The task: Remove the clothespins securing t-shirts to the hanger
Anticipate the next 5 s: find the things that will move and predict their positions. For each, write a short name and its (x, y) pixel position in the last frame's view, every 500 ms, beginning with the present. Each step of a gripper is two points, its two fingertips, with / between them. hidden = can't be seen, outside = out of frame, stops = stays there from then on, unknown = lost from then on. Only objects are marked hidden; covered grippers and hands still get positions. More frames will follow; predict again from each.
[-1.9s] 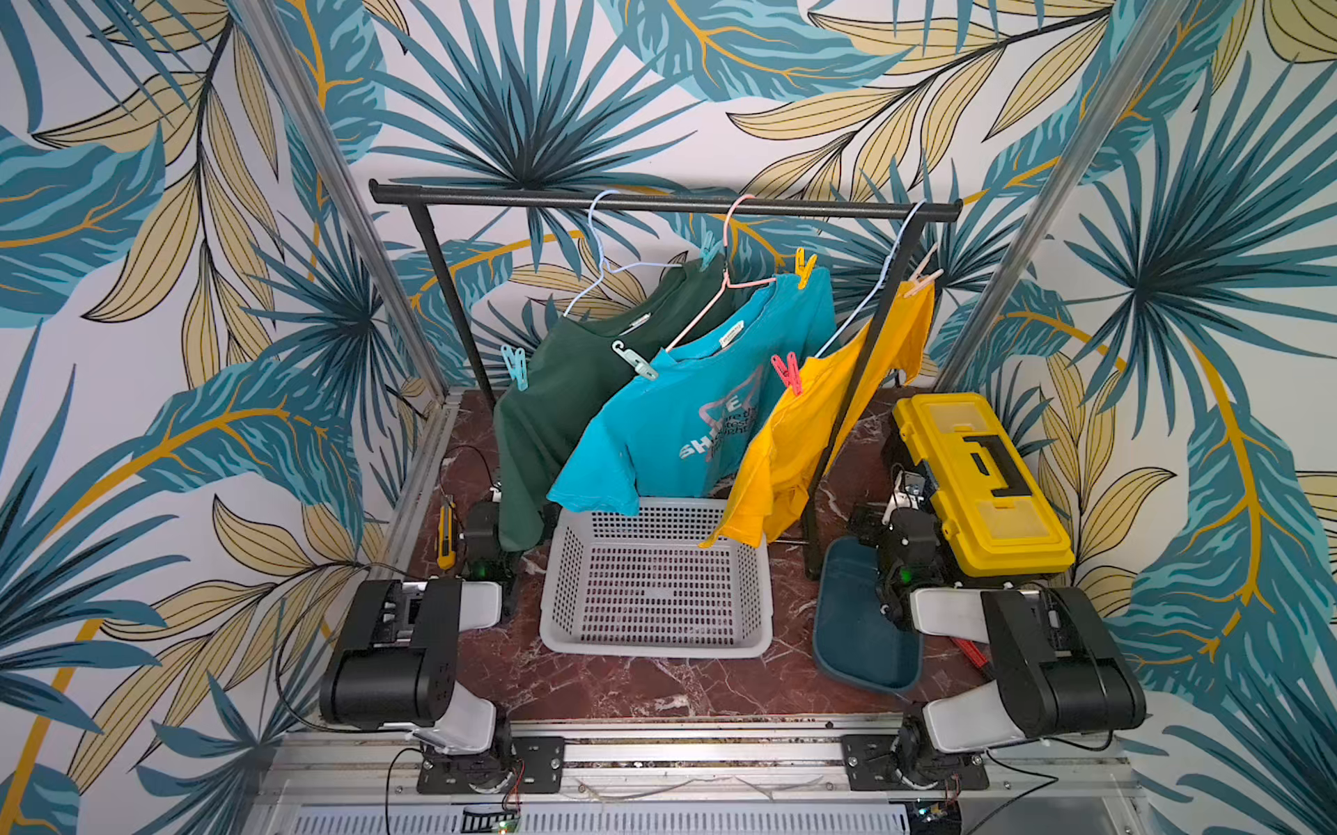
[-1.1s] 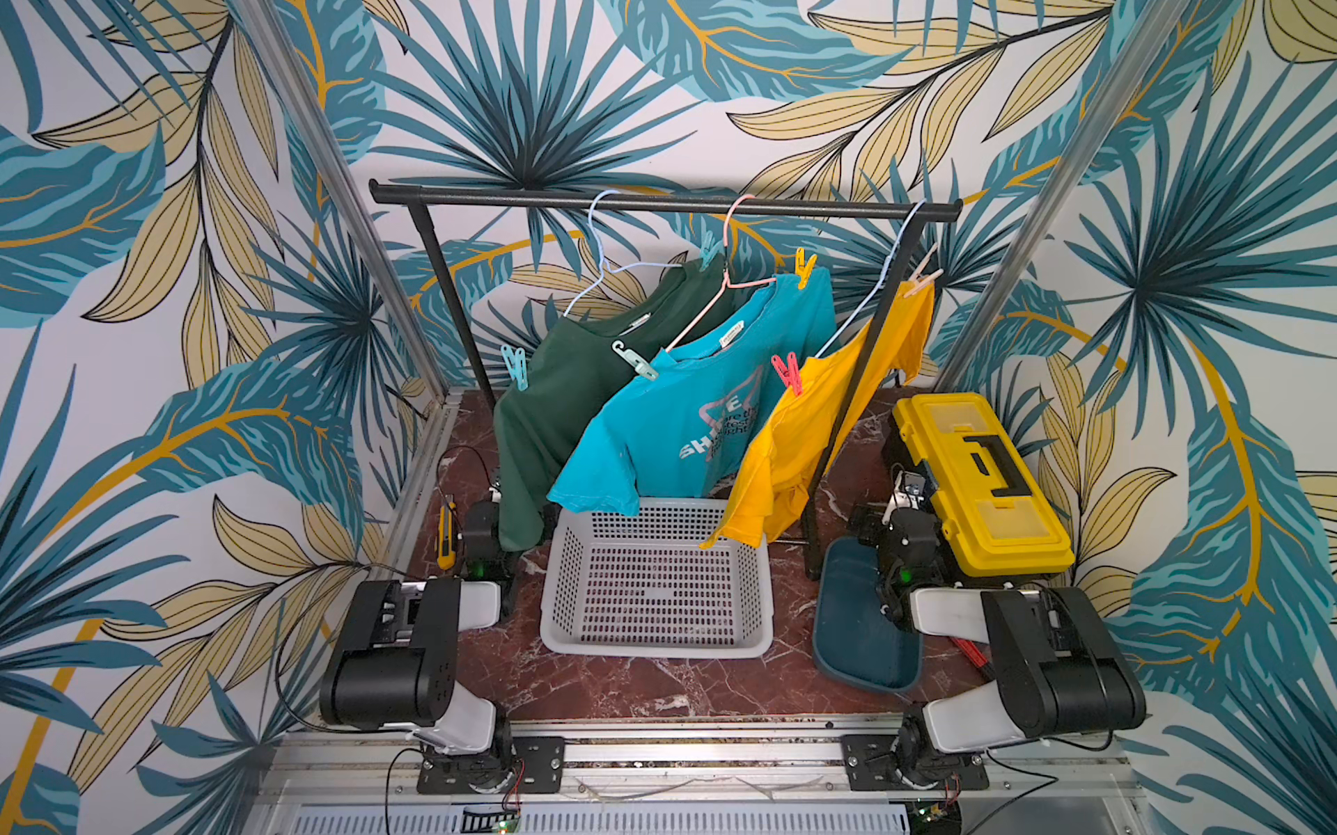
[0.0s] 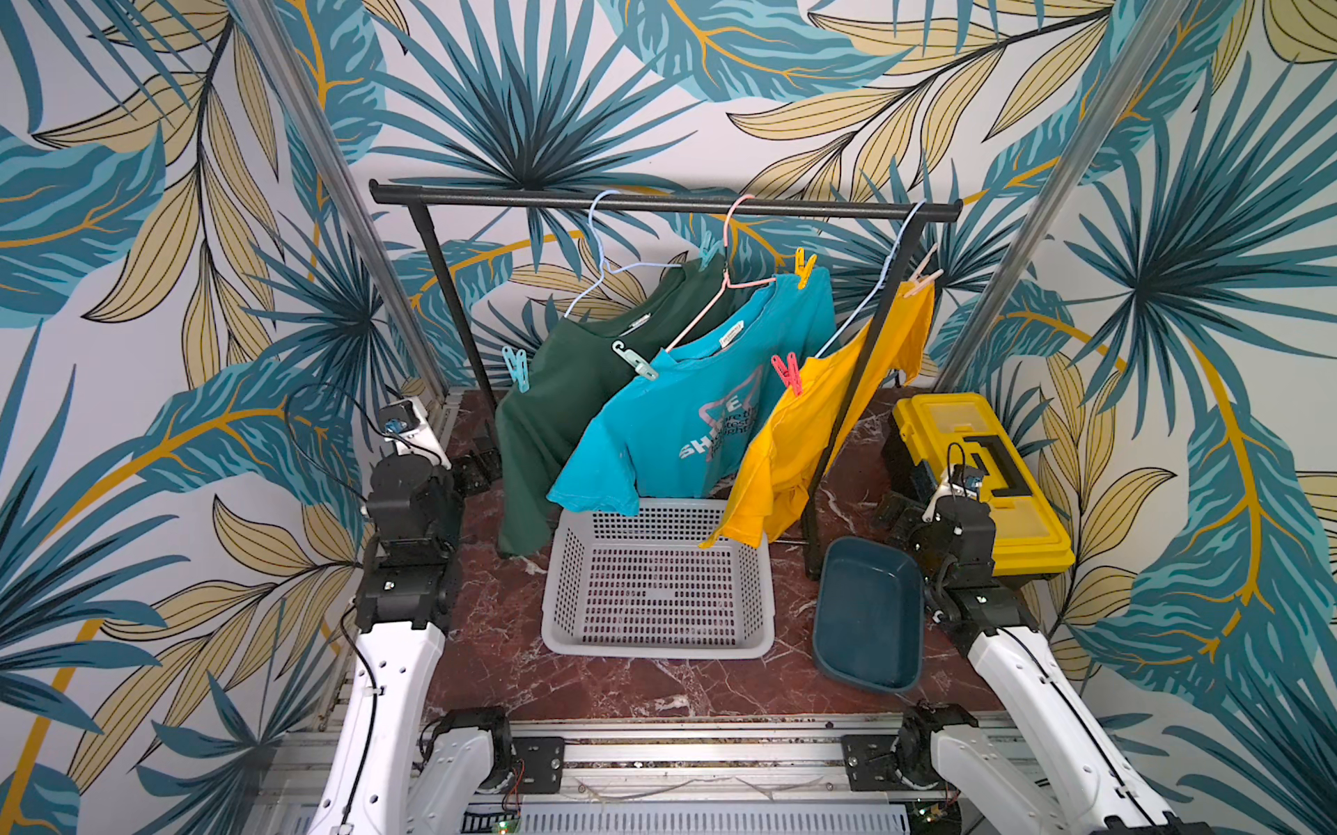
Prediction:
dark green t-shirt: (591, 392) (591, 392) (591, 392) (591, 392) (591, 392) (591, 392) (588, 389) (585, 386) (581, 382) (570, 373) (560, 378)
pale blue wire hanger: (614, 292) (614, 292) (614, 292) (614, 292) (614, 292) (614, 292) (607, 284) (599, 276) (589, 266) (571, 250) (566, 248)
light blue clothespin: (516, 369) (516, 369) (516, 369) (516, 369) (516, 369) (516, 369) (514, 364) (513, 359) (508, 352) (492, 338) (478, 338)
teal clothespin: (708, 255) (708, 255) (708, 255) (708, 255) (708, 255) (708, 255) (698, 246) (687, 237) (675, 227) (660, 219) (656, 230)
robot's left gripper: (417, 443)/(481, 424) (389, 445)/(456, 427) (438, 408)/(504, 421) (483, 395)/(524, 417) (498, 398)/(523, 411) (509, 399)/(527, 408) (519, 396)/(520, 397) (524, 397)/(525, 398) (515, 378)/(517, 379) (497, 366)/(498, 366) (484, 367)/(486, 368)
robot's right gripper: (884, 492)/(938, 512) (866, 500)/(918, 517) (858, 489)/(909, 502) (835, 499)/(881, 509) stops

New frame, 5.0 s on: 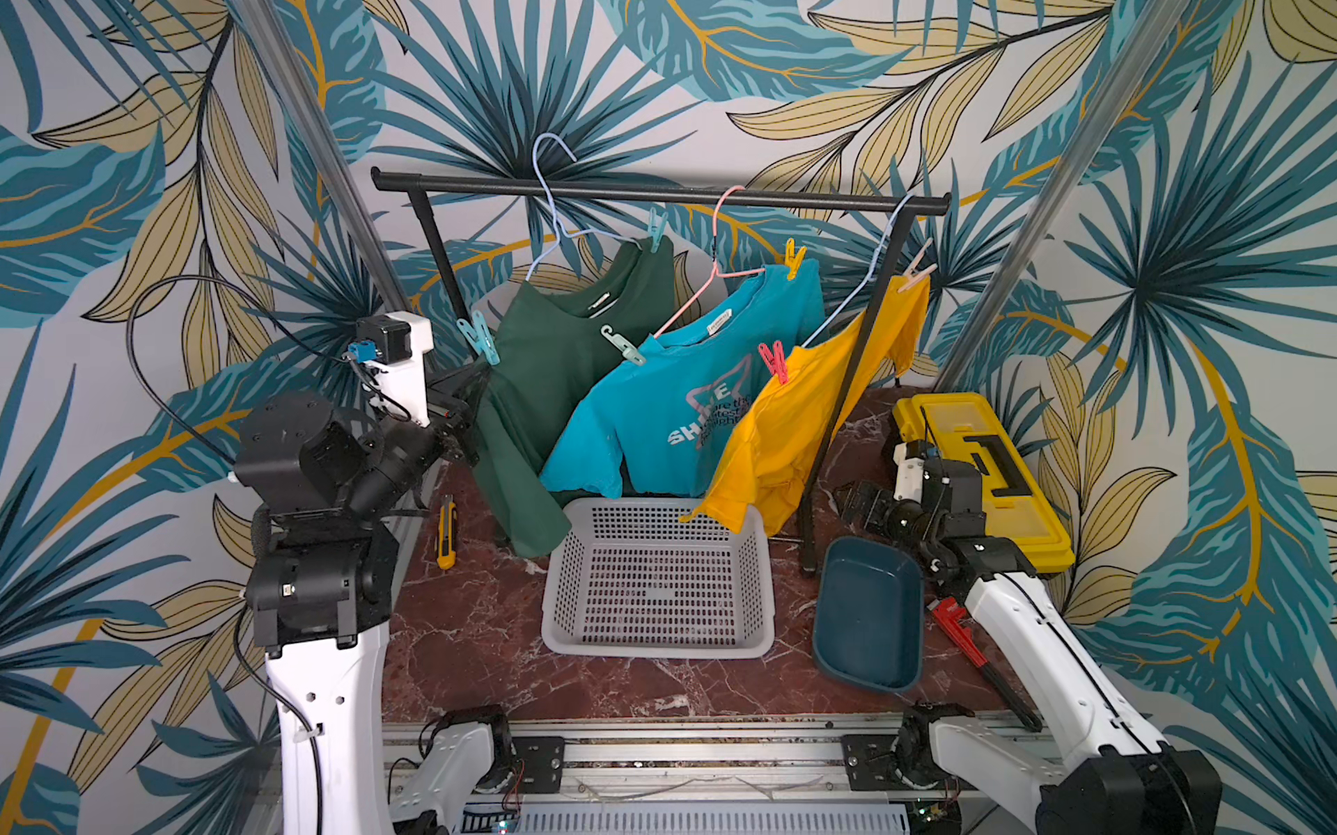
dark green t-shirt: (560, 378) (545, 385) (526, 409) (508, 428) (512, 410) (526, 376) (562, 438) (598, 501) (586, 501) (575, 501) (581, 531)
pale blue wire hanger: (566, 248) (545, 245) (515, 250) (491, 258) (491, 206) (508, 138) (557, 233) (606, 328) (578, 336) (549, 344) (564, 383)
light blue clothespin: (478, 338) (456, 346) (422, 372) (391, 391) (354, 360) (324, 315) (401, 375) (478, 434) (462, 450) (445, 466) (469, 487)
teal clothespin: (656, 230) (638, 222) (612, 219) (590, 219) (622, 148) (681, 73) (707, 178) (733, 284) (695, 285) (656, 286) (663, 330)
robot's left gripper: (484, 367)/(486, 368) (463, 367)/(465, 368) (435, 411)/(437, 412) (413, 421)/(415, 421) (366, 416)/(368, 417) (350, 362)/(353, 363) (412, 431)/(414, 432) (483, 465)/(485, 466) (501, 496)/(502, 496) (452, 493)/(454, 494) (458, 500)/(460, 500)
robot's right gripper: (835, 490)/(880, 503) (838, 491)/(884, 504) (838, 494)/(884, 507) (840, 497)/(887, 509) (840, 500)/(887, 512) (841, 503)/(889, 515) (845, 503)/(893, 514) (865, 456)/(914, 465) (857, 391)/(890, 396) (824, 392)/(856, 396) (817, 393)/(849, 398)

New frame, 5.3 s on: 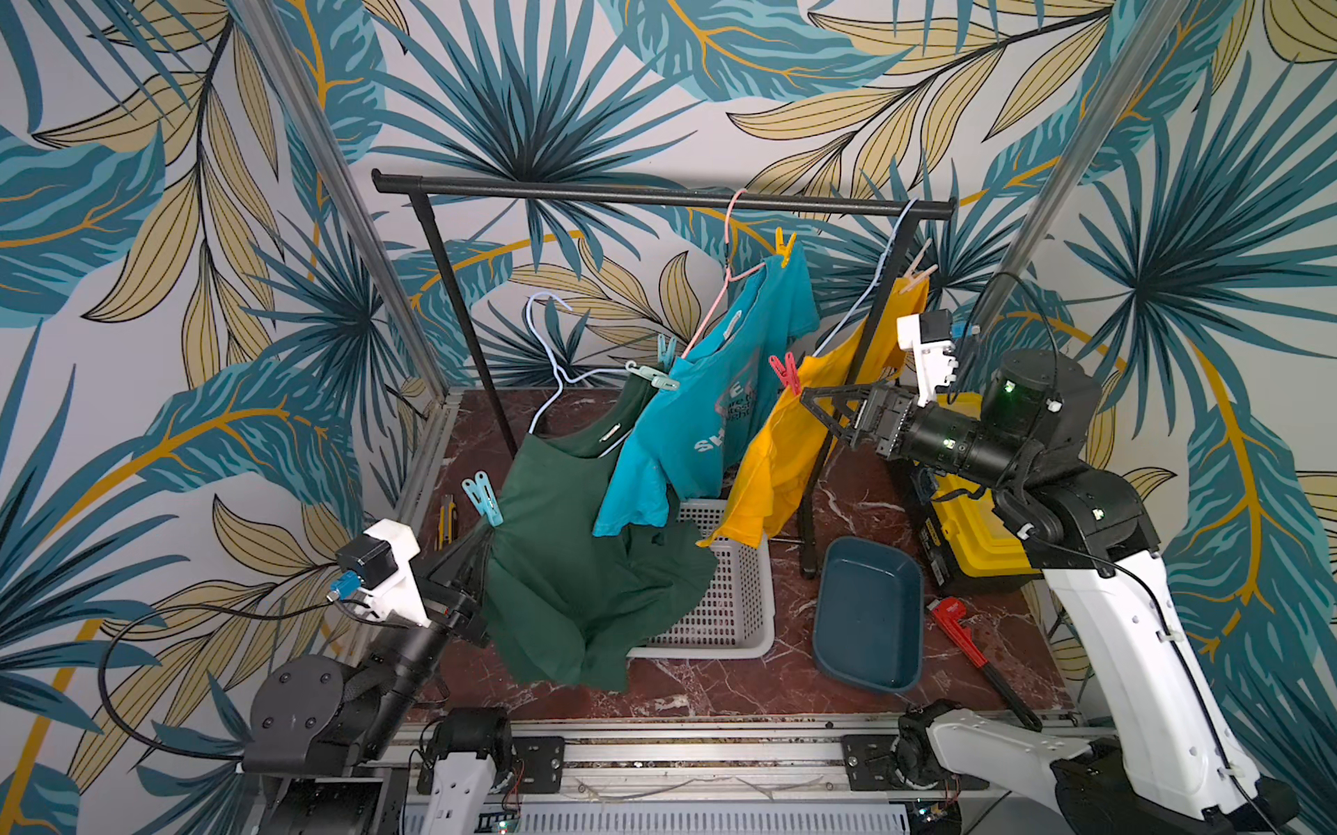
dark green t-shirt: (585, 547) (595, 571) (603, 590) (606, 593) (608, 595) (606, 601) (613, 609) stops
pale blue wire hanger: (572, 403) (588, 442) (604, 468) (610, 473) (612, 476) (637, 503) (661, 526) stops
light blue clothespin: (483, 499) (503, 538) (522, 569) (529, 577) (531, 578) (537, 565) (566, 556) (578, 551) stops
robot's left gripper: (489, 525)/(490, 526) (510, 570)/(511, 571) (528, 597)/(529, 598) (535, 604)/(536, 605) (539, 607)/(540, 608) (528, 588)/(529, 589) (491, 523)/(545, 538) (519, 499)/(569, 511) (556, 512)/(593, 510) (565, 537)/(594, 531) (567, 547)/(593, 540)
robot's right gripper: (801, 396)/(831, 396) (699, 431)/(734, 417) (577, 474)/(619, 440) (578, 456)/(612, 432) (582, 446)/(589, 442) (624, 467)/(629, 464) (672, 497)/(677, 495) stops

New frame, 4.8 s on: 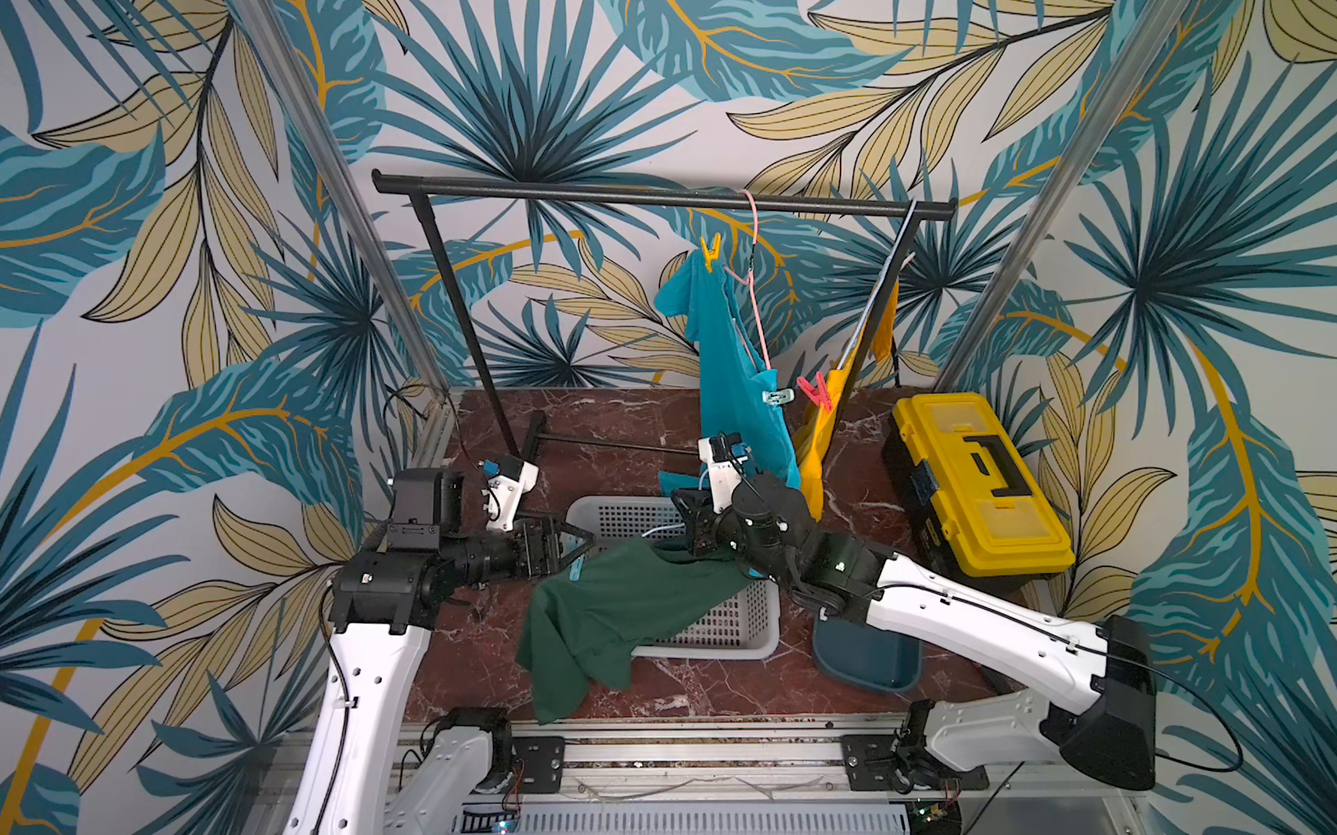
pale blue wire hanger: (666, 534) (662, 536) (660, 536) (658, 537) (647, 541) stops
light blue clothespin: (577, 559) (575, 564) (572, 564) (571, 564) (563, 553) (561, 539) (568, 551) (623, 566) (735, 574) (835, 607) (862, 614)
robot's left gripper: (565, 547)/(593, 539) (572, 546)/(592, 540) (578, 547)/(590, 544) (581, 546)/(587, 544) (570, 526)/(577, 525) (565, 513)/(574, 513) (576, 521)/(584, 522) (638, 536)/(646, 540) (754, 546)/(763, 552) (861, 591)/(870, 600) (889, 576)/(901, 587)
robot's right gripper: (675, 493)/(680, 492) (669, 494)/(674, 493) (667, 494)/(672, 493) (664, 494)/(669, 492) (645, 503)/(650, 501) (617, 512)/(639, 505) (633, 515)/(678, 500) (755, 476)/(804, 464) (866, 473)/(925, 478) (916, 482)/(980, 499) (918, 492)/(984, 509)

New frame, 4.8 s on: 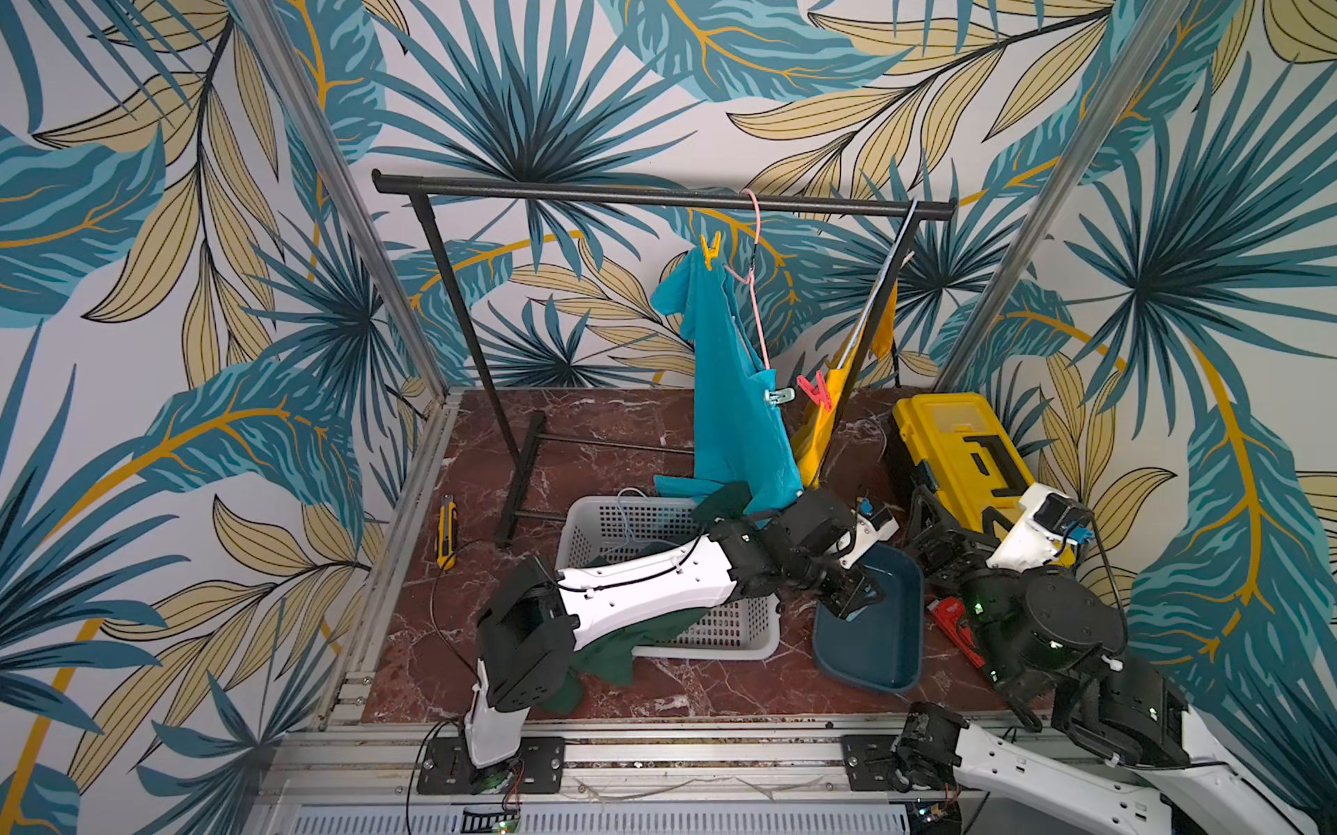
light blue clothespin: (854, 607) (873, 624) (888, 637) (888, 637) (888, 637) (888, 637) (888, 637) (888, 637) (888, 637) hidden (888, 637)
robot's left gripper: (874, 587)/(883, 595) (894, 573)/(913, 589) (885, 578)/(924, 617) (890, 661)/(925, 726) (801, 641)/(837, 706) (704, 606)/(741, 664) (699, 573)/(743, 626) (709, 555)/(758, 601) (728, 567)/(775, 613) (703, 535)/(754, 567) (709, 521)/(758, 551)
robot's right gripper: (918, 490)/(983, 507) (923, 491)/(989, 508) (922, 487)/(989, 503) (897, 484)/(967, 497) (820, 503)/(886, 496) (740, 533)/(796, 508) (729, 499)/(786, 477) (710, 468)/(762, 453) (685, 462)/(734, 447) (692, 480)/(731, 459) (699, 487)/(734, 464)

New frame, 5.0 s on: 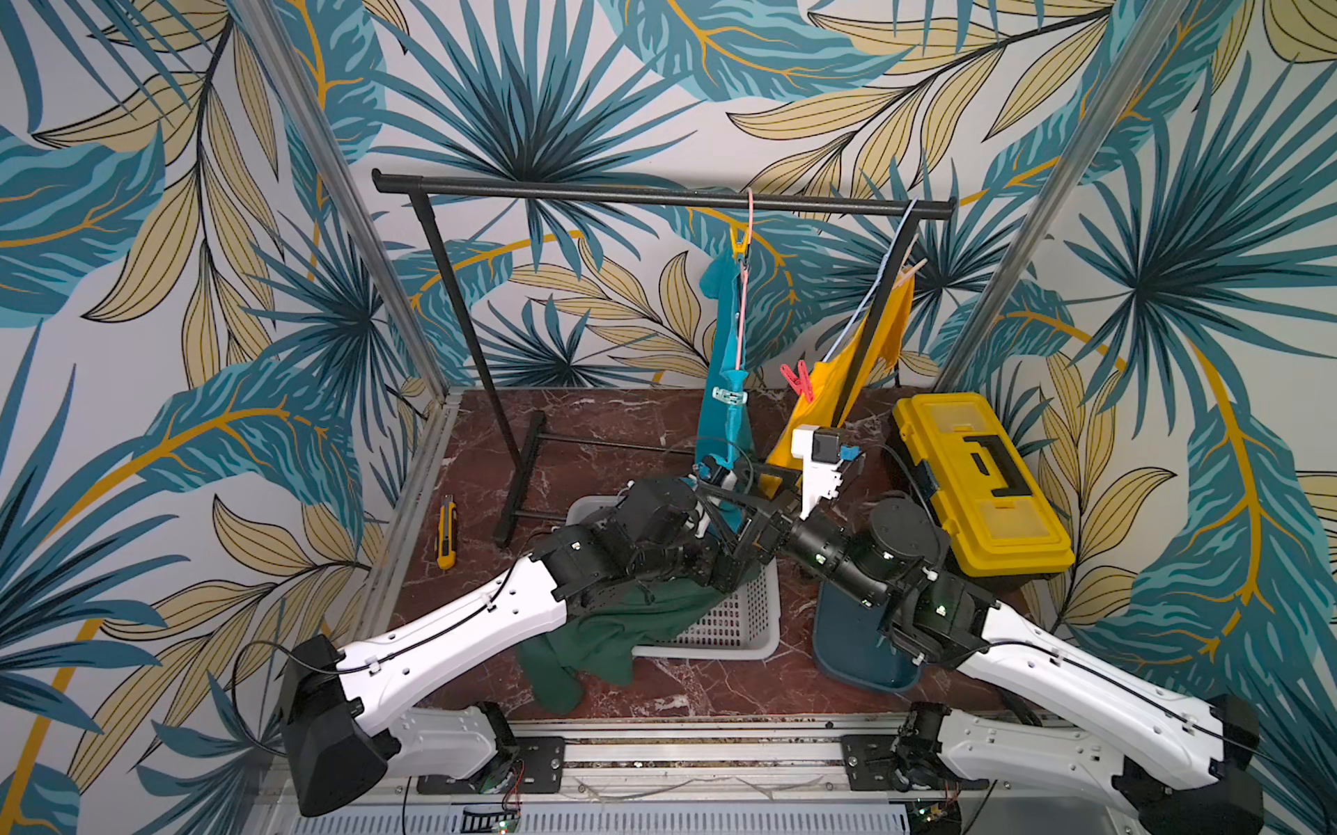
dark green t-shirt: (625, 601) (625, 601) (625, 601) (625, 601) (625, 601) (625, 601) (621, 599) (602, 597) (587, 595) (578, 593) (572, 598)
pale blue wire hanger: (637, 543) (637, 543) (637, 543) (637, 543) (637, 543) (637, 543) (637, 539) (623, 504) (608, 490) (595, 494) (585, 507)
robot's left gripper: (705, 518)/(754, 546) (660, 487)/(712, 504) (606, 524)/(659, 534) (604, 524)/(652, 513) (623, 528)/(648, 521) (625, 521)/(642, 517) (636, 517)/(637, 517) (630, 481)/(631, 481) (606, 461)/(608, 462) (586, 465)/(587, 465) (580, 480)/(581, 480)
robot's right gripper: (700, 491)/(733, 466) (746, 514)/(782, 483) (748, 508)/(798, 485) (765, 512)/(819, 494) (775, 512)/(829, 497) (775, 515)/(829, 500) (775, 517)/(829, 502) (782, 517)/(837, 502) (814, 523)/(871, 508) (733, 577)/(769, 531) (670, 572)/(696, 515)

